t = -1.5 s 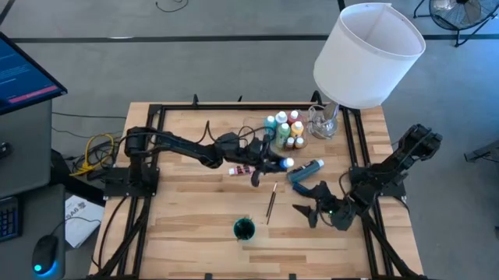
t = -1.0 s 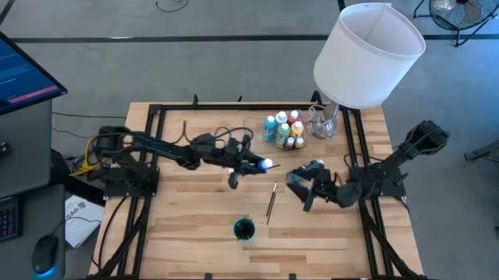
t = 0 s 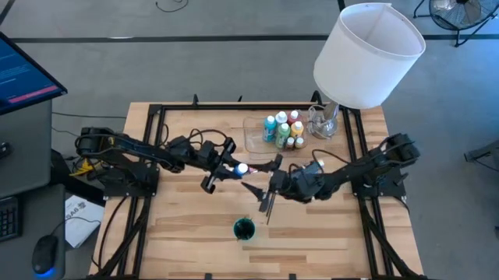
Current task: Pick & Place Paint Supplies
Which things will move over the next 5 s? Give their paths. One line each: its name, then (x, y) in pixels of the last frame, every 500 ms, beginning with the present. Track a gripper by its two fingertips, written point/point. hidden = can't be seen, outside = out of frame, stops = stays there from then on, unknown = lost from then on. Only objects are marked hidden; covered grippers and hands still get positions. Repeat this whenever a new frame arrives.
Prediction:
small blue paint bottle: (238, 173) (239, 173) (240, 174) (241, 174) (242, 174) (242, 174) (244, 174) (246, 174) stops
robot's left gripper: (245, 170)/(244, 172) (247, 169)/(246, 172) (246, 171)/(245, 174) (246, 172)/(245, 175) (247, 172)/(246, 175) (247, 173)/(246, 176) (249, 164)/(247, 172) (235, 166)/(233, 175) (237, 169)/(234, 177) (247, 164)/(243, 174) (251, 169)/(247, 178)
robot's right gripper: (241, 181)/(247, 165) (239, 178)/(246, 162) (236, 179)/(243, 163) (234, 179)/(241, 164) (233, 178)/(239, 163) (234, 176)/(236, 172) (237, 179)/(238, 174) (243, 177)/(245, 172) stops

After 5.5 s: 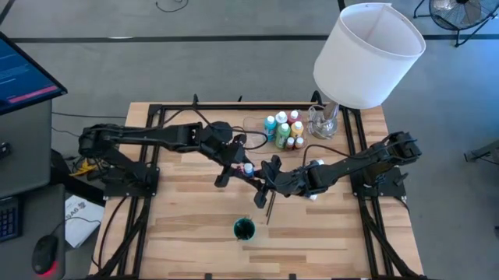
small blue paint bottle: (249, 173) (249, 173) (253, 169) (276, 155) (287, 145) stops
robot's left gripper: (253, 169)/(250, 176) (251, 172)/(251, 174) (255, 166)/(254, 169) (277, 152)/(277, 154) (291, 140)/(291, 143) (289, 142)/(289, 144) (285, 141)/(285, 144) (286, 141)/(287, 144) (286, 145)/(287, 147) stops
robot's right gripper: (245, 178)/(247, 174) (244, 179)/(247, 174) (259, 192)/(264, 177) (289, 190)/(298, 178) (292, 213)/(298, 197) stops

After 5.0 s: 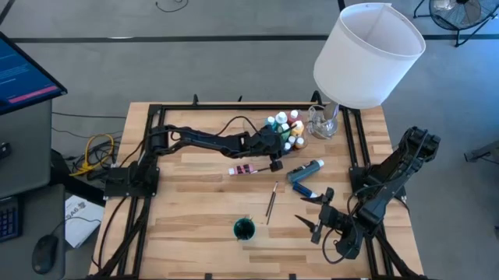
robot's left gripper: (286, 146)/(287, 150) (286, 145)/(287, 149) (284, 144)/(285, 148) (283, 144)/(285, 148) (279, 136)/(283, 147) (272, 142)/(274, 147) (273, 145)/(273, 145) (274, 146)/(274, 146) (278, 147)/(278, 147) stops

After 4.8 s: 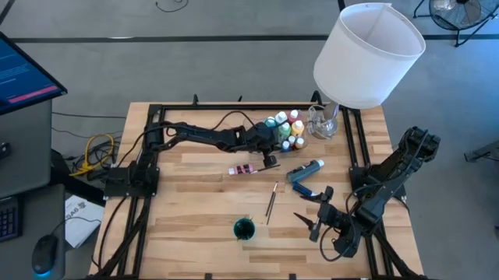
robot's left gripper: (277, 148)/(277, 148) (279, 147)/(279, 147) (279, 147)/(279, 147) (279, 145)/(279, 145) (279, 143)/(279, 144) (272, 149)/(272, 149) (250, 167)/(250, 167) (241, 159)/(241, 159) (244, 163)/(244, 163) (244, 175)/(244, 175) (243, 185)/(243, 185)
robot's right gripper: (294, 213)/(300, 197) (294, 213)/(300, 197) (294, 213)/(300, 197) (294, 213)/(300, 197) (294, 213)/(300, 197) (294, 211)/(300, 196) (291, 204)/(298, 189) (286, 197)/(293, 183) (274, 201)/(277, 185) (295, 202)/(301, 190) (282, 231)/(284, 217)

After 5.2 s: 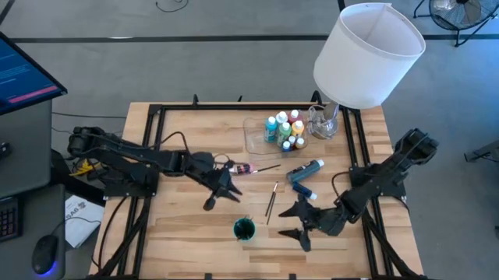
dark blue paint bottle: (304, 191) (304, 191) (304, 191) (304, 191) (304, 191) (301, 193) (292, 195) (279, 189) (268, 184) (262, 178) (256, 172)
robot's left gripper: (241, 197)/(241, 197) (237, 210)/(237, 210) (237, 209)/(237, 209) (238, 206)/(238, 206) (238, 206)/(238, 206) (238, 206)/(238, 206) (239, 202)/(239, 202) (241, 194)/(241, 194) (243, 176)/(242, 183) (243, 170)/(241, 179) (243, 162)/(242, 170)
robot's right gripper: (278, 232)/(278, 217) (293, 213)/(298, 202) (304, 204)/(312, 194) (309, 202)/(318, 192) (307, 200)/(315, 192) (307, 201)/(310, 197) (298, 204)/(301, 200) (283, 201)/(286, 197) (273, 189)/(276, 185) (259, 183)/(263, 179) (257, 180)/(261, 175)

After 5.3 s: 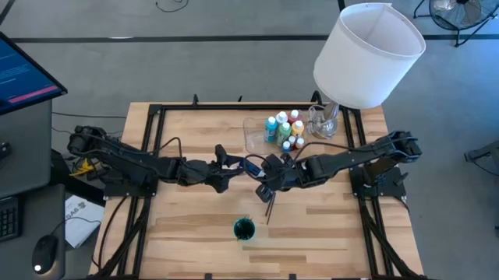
dark blue paint bottle: (253, 169) (255, 170) (254, 169) (250, 170) (233, 171) (208, 176) (207, 182) (212, 182) (221, 179) stops
robot's left gripper: (243, 161)/(242, 168) (254, 163)/(252, 170) (254, 163)/(253, 168) (251, 165)/(252, 167) (239, 164)/(239, 166) (212, 177)/(211, 179) (217, 186)/(216, 189) (220, 184)/(219, 187) (230, 181)/(229, 183) stops
robot's right gripper: (257, 178)/(261, 173) (257, 175)/(260, 170) (257, 174)/(261, 170) (255, 172)/(260, 164) (255, 177)/(260, 166) (236, 205)/(235, 188) (233, 183)/(234, 168) (233, 185)/(234, 171) (231, 180)/(233, 167) (230, 183)/(232, 169) (217, 187)/(219, 174)

